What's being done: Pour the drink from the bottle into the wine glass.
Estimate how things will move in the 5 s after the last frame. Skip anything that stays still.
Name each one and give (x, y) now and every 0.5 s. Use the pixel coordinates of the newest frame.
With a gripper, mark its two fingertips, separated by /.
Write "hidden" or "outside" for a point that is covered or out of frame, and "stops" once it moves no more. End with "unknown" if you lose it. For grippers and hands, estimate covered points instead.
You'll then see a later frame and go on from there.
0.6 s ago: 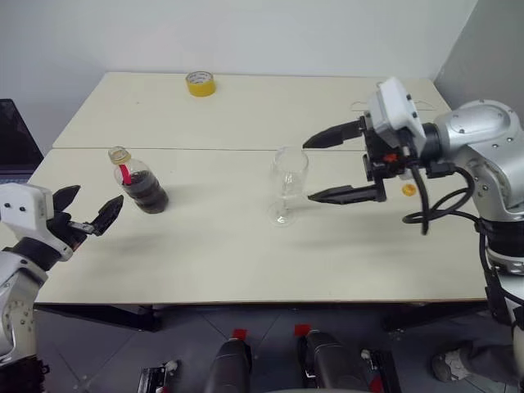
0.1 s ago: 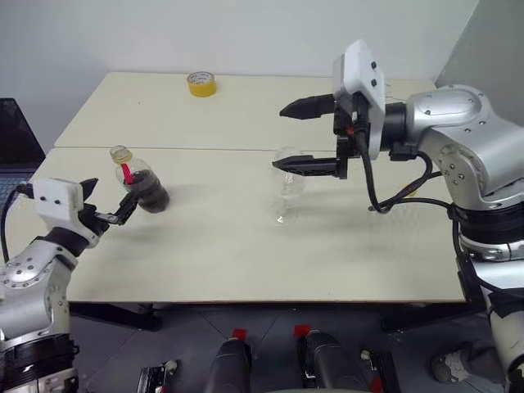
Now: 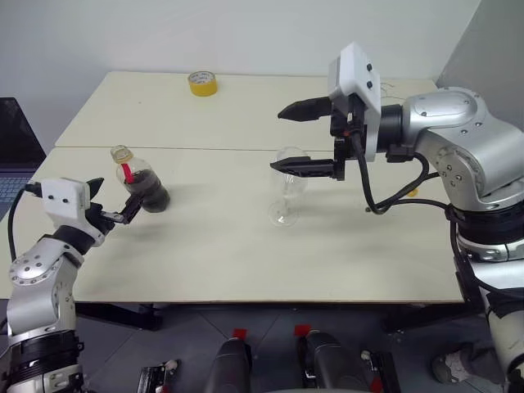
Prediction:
plastic bottle of dark drink: (141, 182) (141, 182) (141, 182) (147, 179) (162, 150) (198, 113) (231, 119) (252, 120) (257, 122) stops
left gripper: (104, 179)/(142, 192) (117, 176)/(155, 188) (131, 174)/(168, 184) (138, 174)/(166, 182) (151, 146)/(178, 156) (189, 106)/(212, 123) (226, 105)/(241, 131) (250, 103)/(259, 131) (260, 106)/(262, 132) (264, 107)/(263, 133) (265, 105)/(263, 133)
right gripper: (278, 116)/(269, 165) (271, 125)/(263, 173) (264, 133)/(256, 181) (273, 130)/(264, 176) (308, 132)/(294, 171) (342, 149)/(326, 181) (347, 163)/(332, 196) (360, 164)/(341, 197) (369, 165)/(347, 197) (363, 170)/(341, 205) (355, 174)/(334, 209)

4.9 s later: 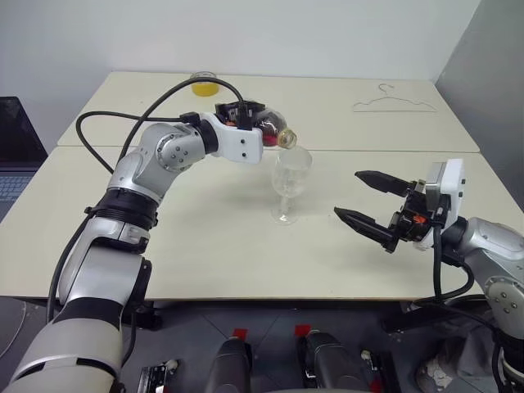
plastic bottle of dark drink: (260, 124) (260, 121) (260, 118) (260, 115) (259, 112) (258, 109) (256, 106) (242, 95) (157, 125) (147, 154) (147, 172)
left gripper: (264, 106)/(263, 133) (265, 103)/(262, 131) (265, 100)/(261, 128) (265, 96)/(260, 125) (264, 93)/(258, 122) (263, 90)/(257, 119) (259, 86)/(258, 116) (229, 79)/(252, 105) (148, 128)/(177, 136) (138, 152)/(168, 159) (135, 162)/(167, 168)
right gripper: (355, 174)/(334, 209) (355, 174)/(334, 208) (355, 174)/(334, 208) (356, 174)/(334, 208) (356, 174)/(335, 208) (356, 174)/(335, 208) (355, 174)/(335, 208) (354, 173)/(334, 207) (344, 156)/(330, 193) (317, 150)/(309, 196) (297, 148)/(293, 200)

